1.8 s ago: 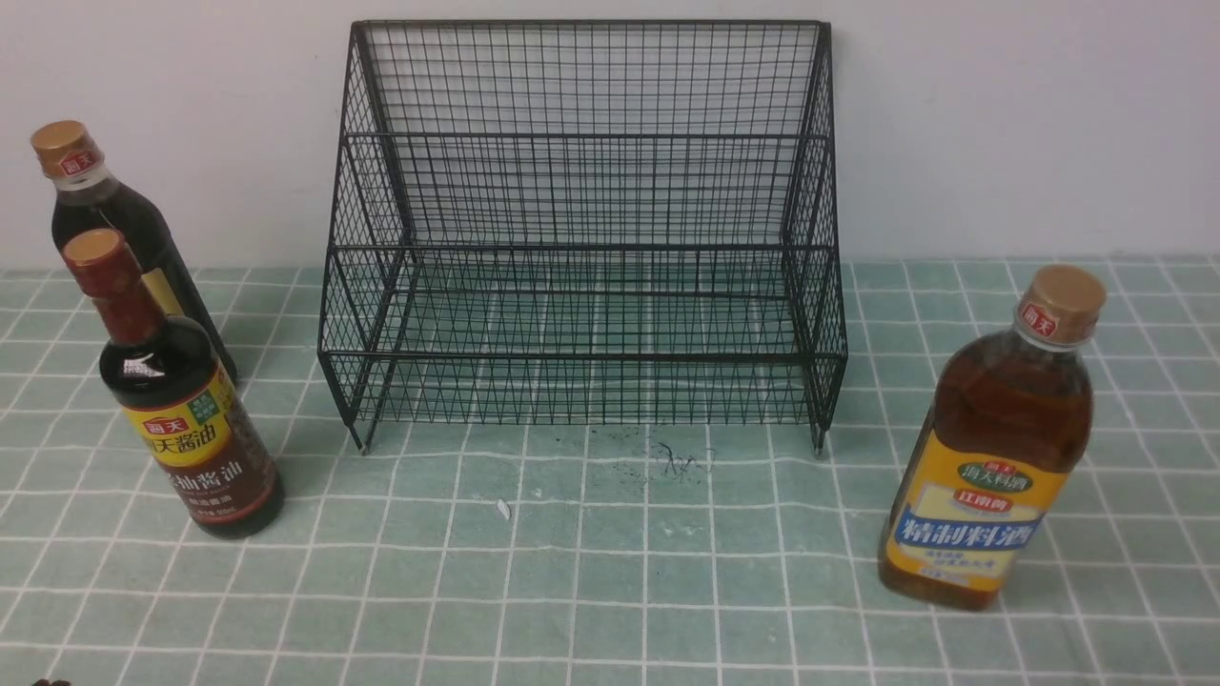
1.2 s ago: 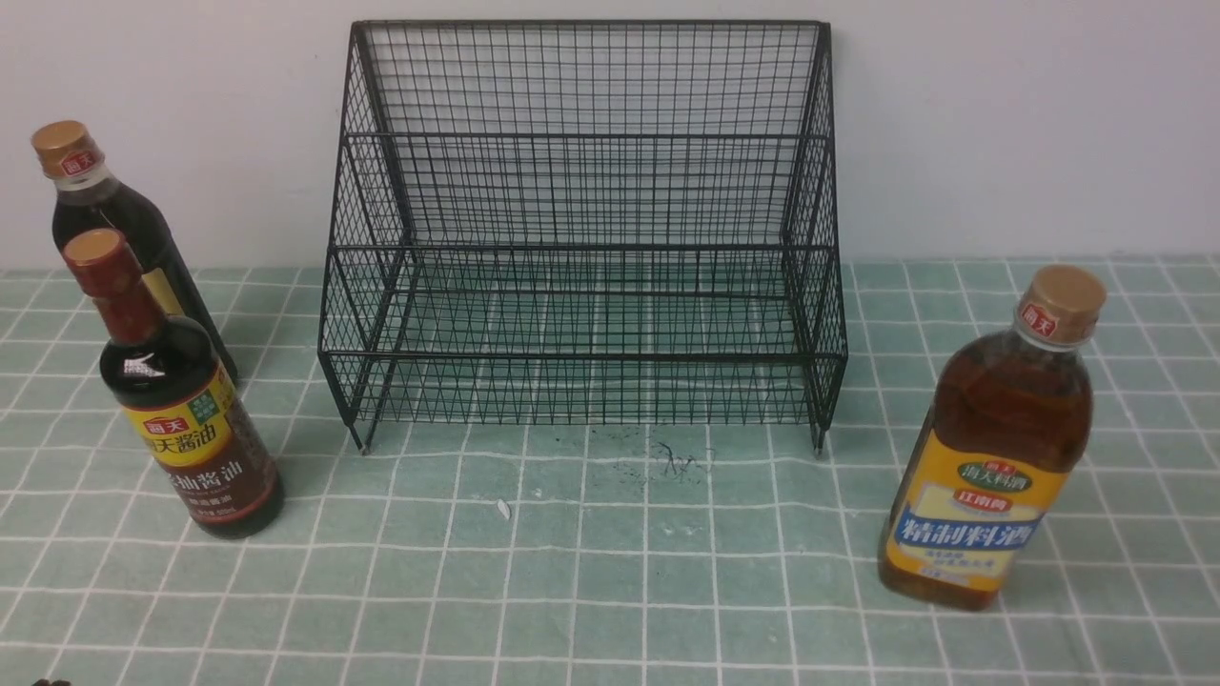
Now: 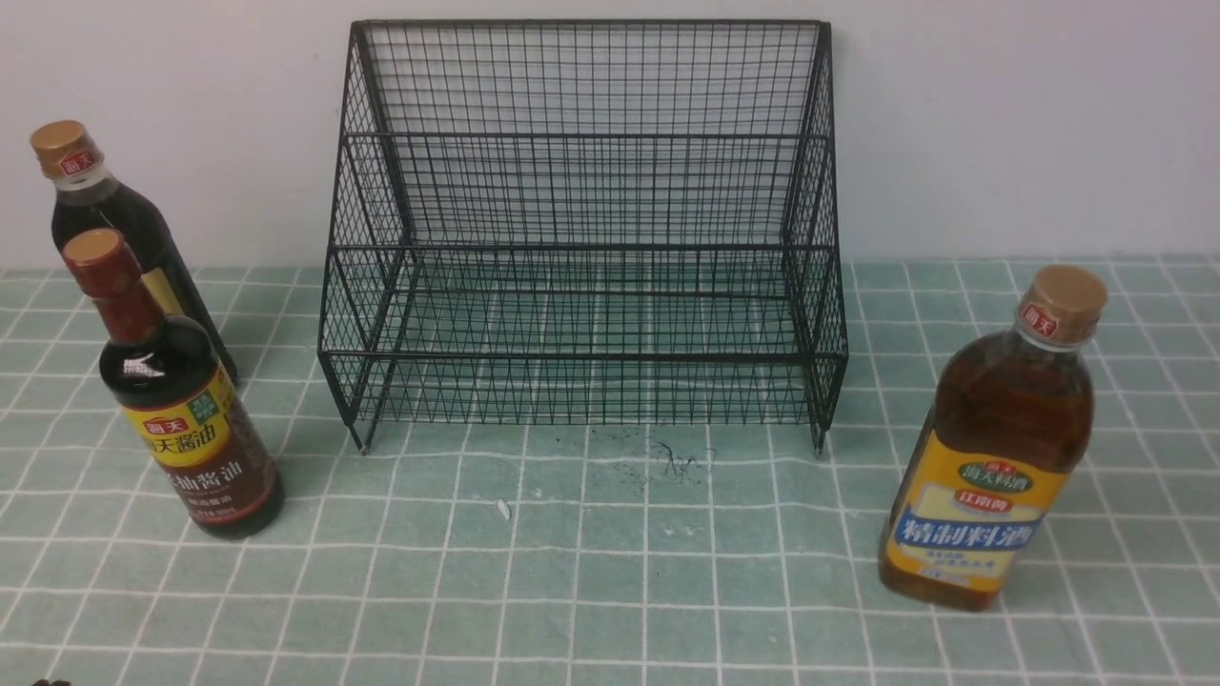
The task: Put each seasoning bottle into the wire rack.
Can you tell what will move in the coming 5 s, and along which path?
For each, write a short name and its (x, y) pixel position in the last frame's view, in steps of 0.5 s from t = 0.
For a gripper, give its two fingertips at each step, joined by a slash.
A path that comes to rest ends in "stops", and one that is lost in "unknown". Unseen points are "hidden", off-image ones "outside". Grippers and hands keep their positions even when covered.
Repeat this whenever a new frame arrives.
amber cooking wine bottle: (991, 446) (991, 446) (1016, 379) (1076, 212) (954, 88) (821, 63) (773, 164) (755, 194) stops
robot's right gripper: outside (960, 261)/(1049, 237) (958, 313)/(1009, 298) (1067, 43)/(1135, 25) outside outside (725, 25)/(771, 19) (707, 48)/(759, 44) outside outside outside

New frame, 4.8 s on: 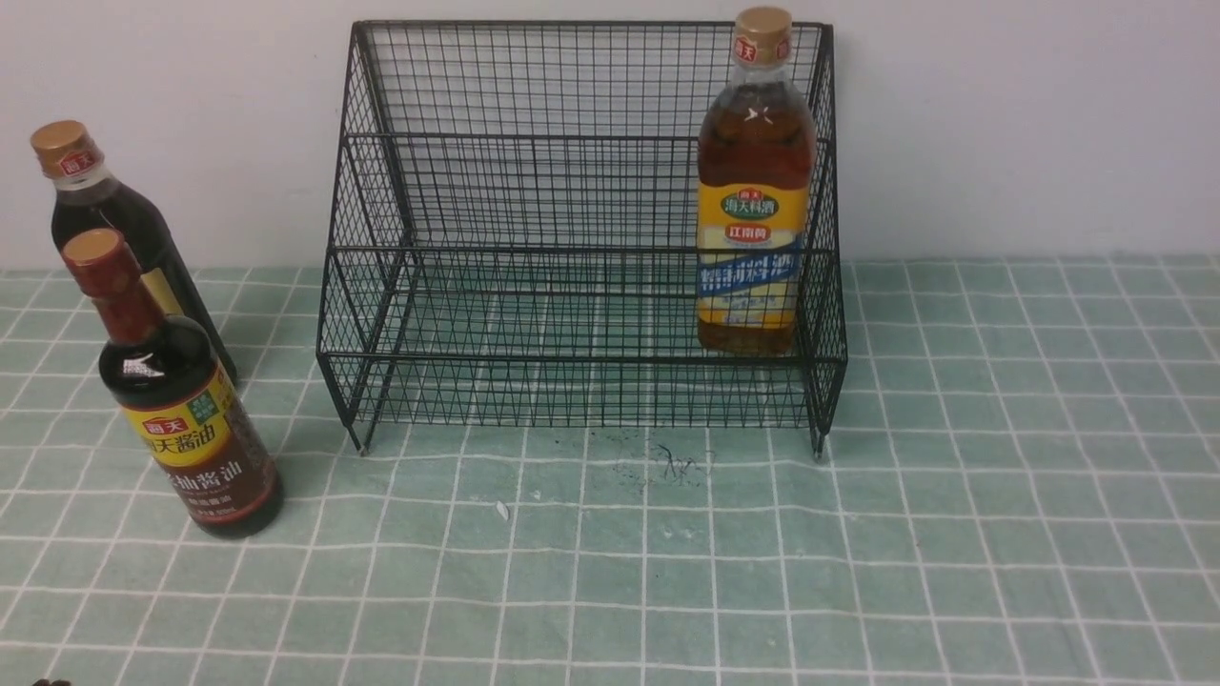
robot's left gripper: outside outside outside outside outside outside (52, 672)/(52, 672) outside outside/(9, 432) (42, 278)/(160, 280) (63, 276)/(171, 267)

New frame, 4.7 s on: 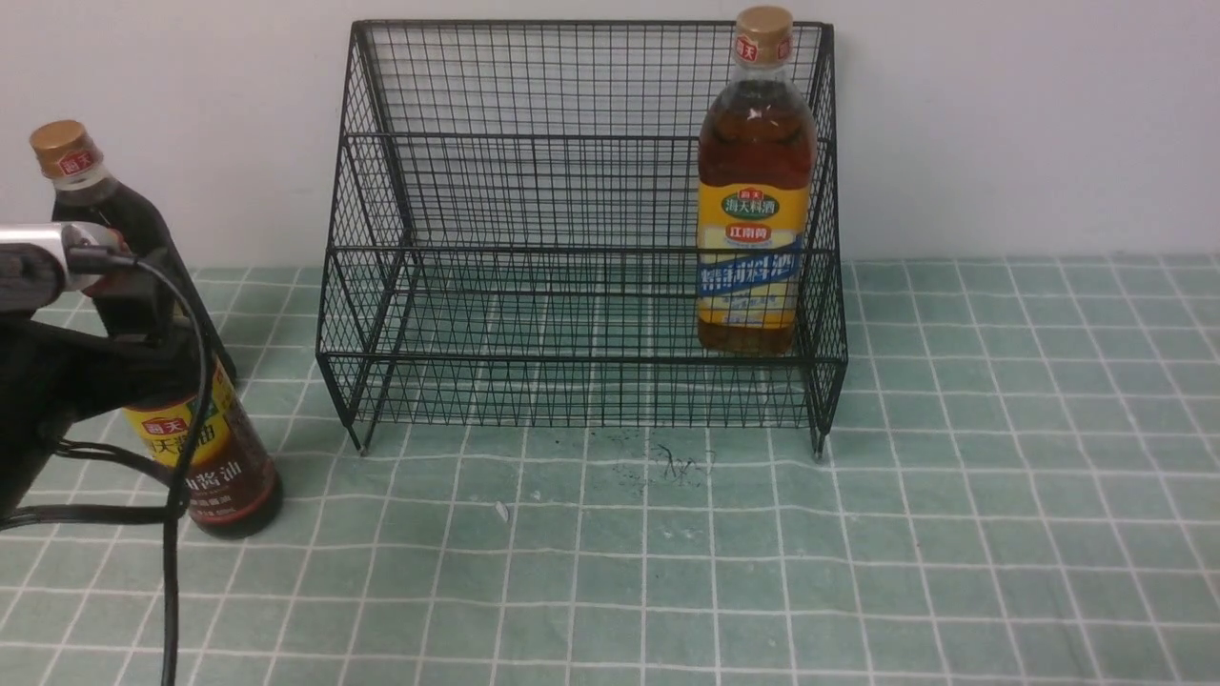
red-necked soy sauce bottle: (177, 394) (177, 394) (207, 274) (236, 153) (304, 100) (408, 148) (416, 191) (427, 201) stops
robot's left gripper: (57, 270)/(170, 268) (76, 278)/(178, 270) (122, 273)/(172, 272) outside outside (391, 22)/(431, 23) (393, 83)/(432, 84) outside outside outside/(88, 49) (41, 127)/(124, 132)

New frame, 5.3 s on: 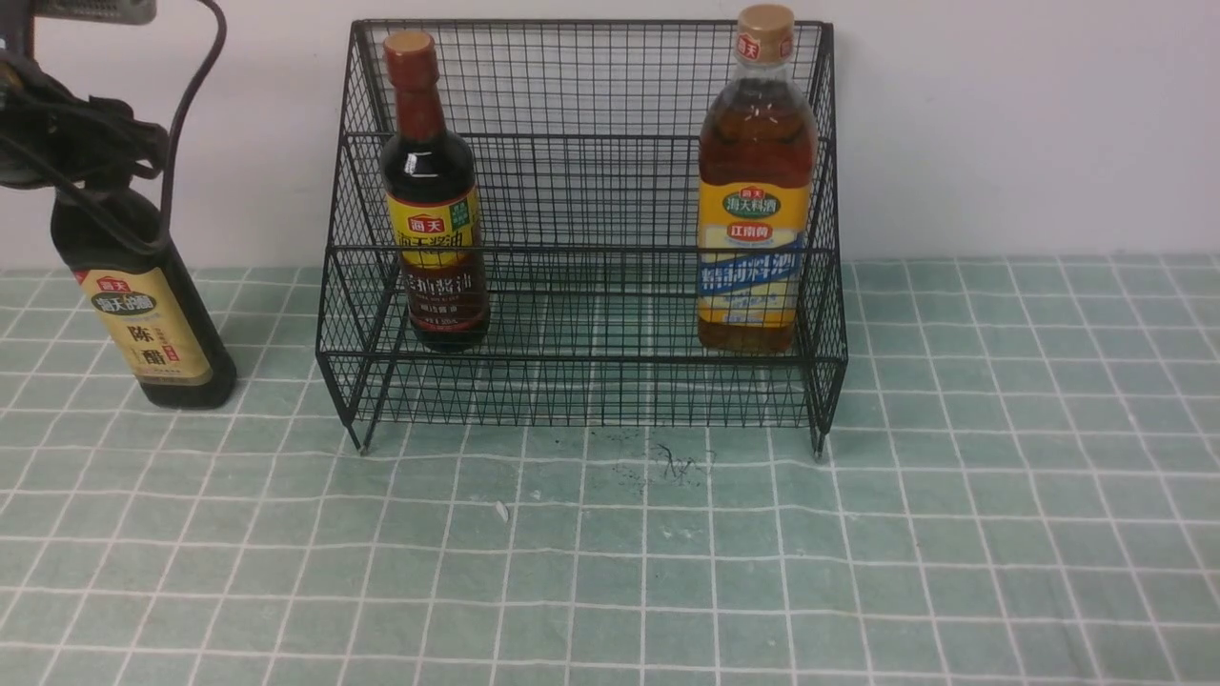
dark vinegar bottle with beige label: (133, 274) (107, 270) (102, 243) (140, 171) (214, 135) (285, 171) (322, 217) (355, 240) (383, 261) (382, 257) (400, 259)
robot's left gripper: (49, 159)/(130, 163) (60, 158)/(118, 161) outside/(5, 58) outside outside (138, 15)/outside (237, 72)/(288, 58) (316, 103)/(367, 96) (317, 118)/(368, 120) (309, 75)/(369, 81) outside

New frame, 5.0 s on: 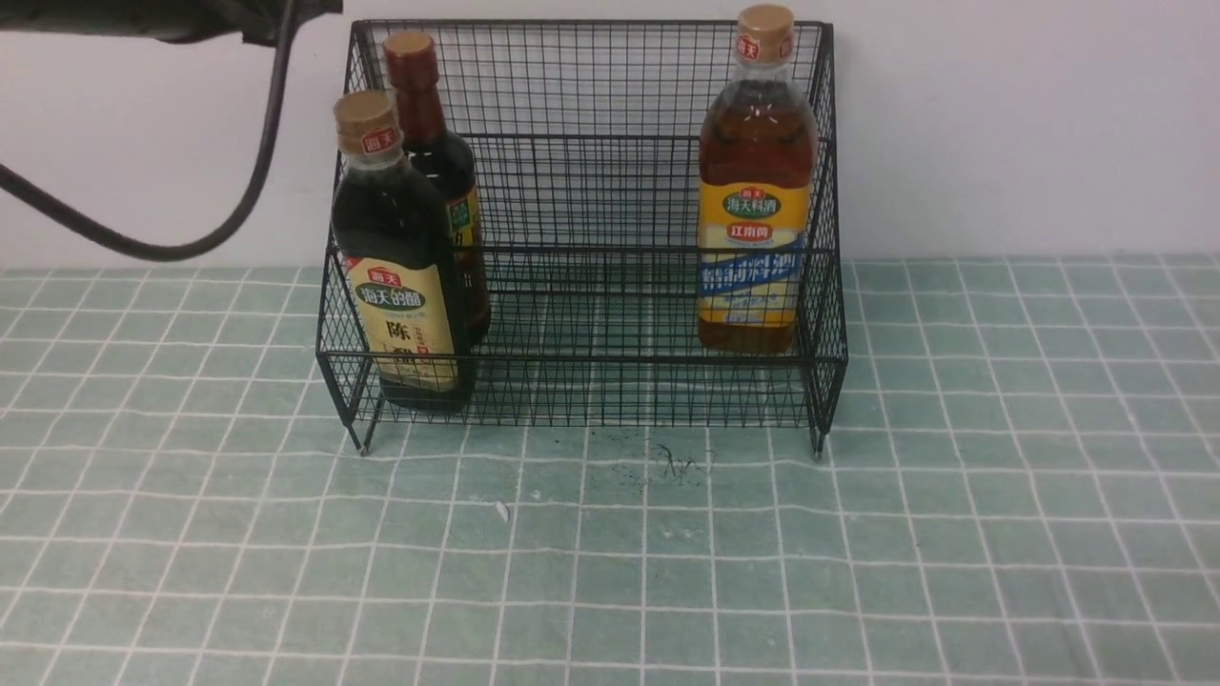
robot's left gripper: outside (252, 192)/(252, 192) (393, 343)/(393, 343) (423, 310)/(423, 310) (436, 307)/(436, 307) (349, 235)/(349, 235) (159, 408)/(159, 408) (104, 471)/(104, 471) (33, 592)/(33, 592) outside outside

